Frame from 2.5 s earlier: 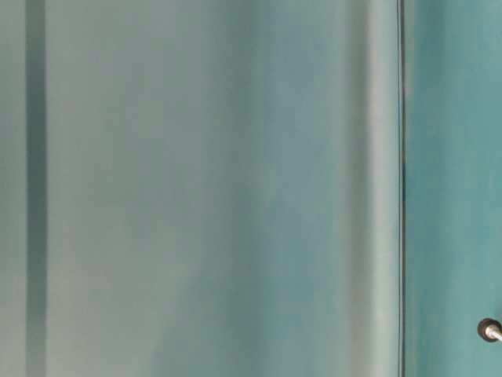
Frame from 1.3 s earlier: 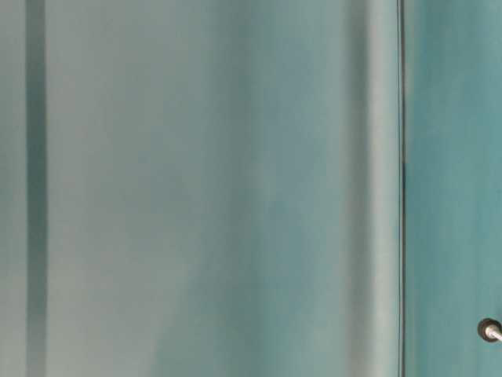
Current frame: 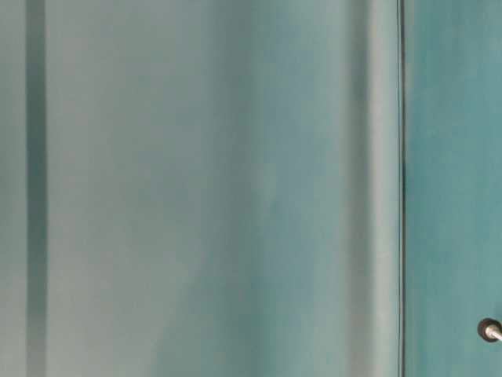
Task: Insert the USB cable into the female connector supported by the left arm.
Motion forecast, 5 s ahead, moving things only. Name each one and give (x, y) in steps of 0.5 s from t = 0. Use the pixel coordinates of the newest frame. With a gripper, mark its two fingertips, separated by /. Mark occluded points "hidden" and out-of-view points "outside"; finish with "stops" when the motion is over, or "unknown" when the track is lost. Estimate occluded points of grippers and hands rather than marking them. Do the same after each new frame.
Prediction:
robot's right gripper: outside outside/(455, 15) outside/(474, 30) (493, 15)/(460, 30) outside/(487, 4) outside/(495, 1) outside/(491, 15) outside/(491, 20) outside/(494, 26) outside/(500, 23) outside

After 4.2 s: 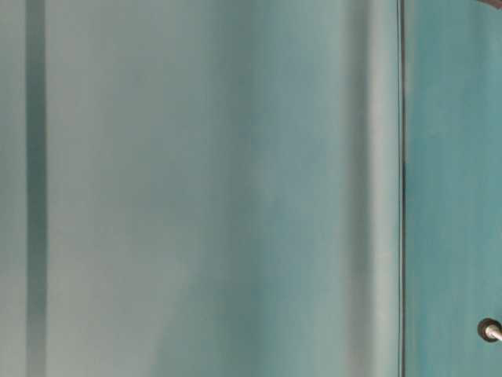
black USB cable: hidden hidden hidden hidden (472, 49) (482, 109) (491, 169) hidden hidden hidden hidden
robot's right gripper: outside/(495, 26) outside outside (476, 8)/(459, 19) (421, 79)/(408, 84) (435, 133)/(421, 133) (440, 224)/(426, 219) (473, 280)/(455, 273) (484, 291)/(464, 284) (486, 300)/(464, 294) (487, 309)/(466, 302)

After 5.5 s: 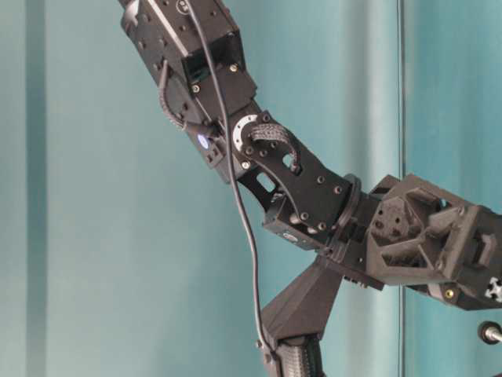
metal rod with black knob: (490, 332) (490, 329) (490, 326) (490, 326) (490, 326) (490, 325) (490, 321) (490, 319) (491, 316) stops
robot's left gripper: outside outside outside outside outside outside outside (479, 375)/outside (477, 369)/outside stops
robot's right gripper: (492, 317)/(470, 310) (494, 324)/(471, 318) (500, 325)/(476, 320) (496, 328)/(472, 323) (491, 328)/(468, 323) (486, 334)/(463, 329) (493, 336)/(470, 331) (495, 339)/(472, 334) (495, 345)/(472, 339) (496, 347)/(473, 342) (499, 341)/(475, 336)

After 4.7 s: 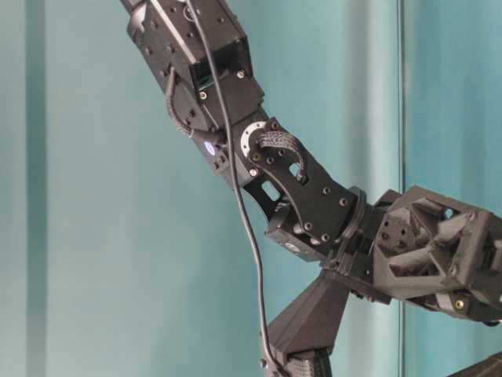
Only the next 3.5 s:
robot's left gripper: (478, 367)/outside (472, 365)/outside outside outside outside outside outside outside
robot's right gripper: (496, 347)/(473, 342) outside/(480, 331) (495, 313)/(444, 306) (422, 209)/(384, 209) (359, 105)/(335, 110) (254, 27)/(252, 48) outside outside

